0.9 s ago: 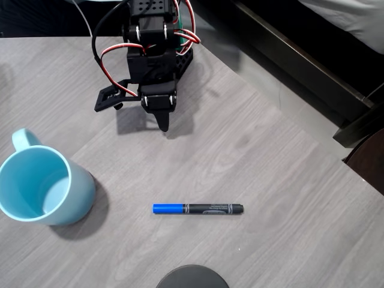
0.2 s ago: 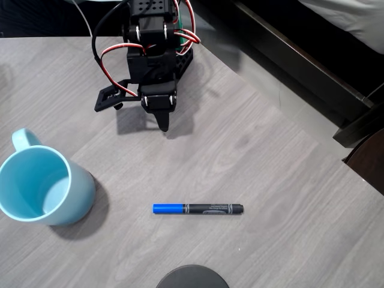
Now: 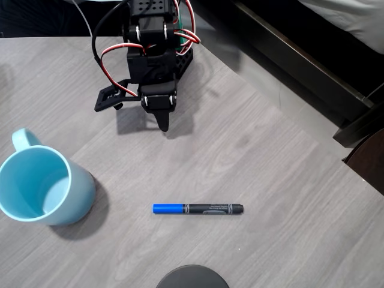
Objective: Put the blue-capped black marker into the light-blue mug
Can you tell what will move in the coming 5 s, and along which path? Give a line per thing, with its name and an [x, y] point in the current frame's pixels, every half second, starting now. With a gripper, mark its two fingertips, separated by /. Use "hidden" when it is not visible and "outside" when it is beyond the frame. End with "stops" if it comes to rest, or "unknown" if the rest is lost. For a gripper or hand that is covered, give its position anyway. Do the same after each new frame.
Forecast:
blue-capped black marker: [198, 209] [198, 209] [198, 209] [198, 209] [198, 209] [198, 222] [198, 238] [199, 255] [201, 239] [204, 236] [140, 194]
gripper: [165, 130]/[165, 130] [146, 148]/[146, 148] [149, 150]/[149, 150] [202, 187]/[202, 187] [220, 202]/[221, 206] [207, 202]/[207, 210] [206, 204]/[206, 204] [202, 229]/[203, 255] [197, 238]/[197, 248] [199, 235]/[199, 242] [169, 250]/[167, 258]

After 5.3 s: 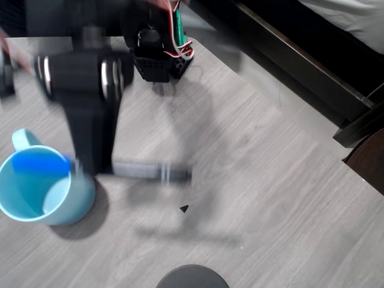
blue-capped black marker: [102, 169] [80, 176] [58, 184] [53, 195] [48, 200] [46, 194] [49, 191] stops
gripper: [108, 175]/[104, 180] [48, 156]/[40, 159] [62, 183]/[54, 185] [55, 193]/[46, 195] [57, 199]/[14, 208] [107, 191]/[100, 195] [152, 149]/[152, 149] [156, 144]/[156, 144] [160, 139]/[160, 139] [161, 131]/[161, 131] [161, 130]/[161, 130]

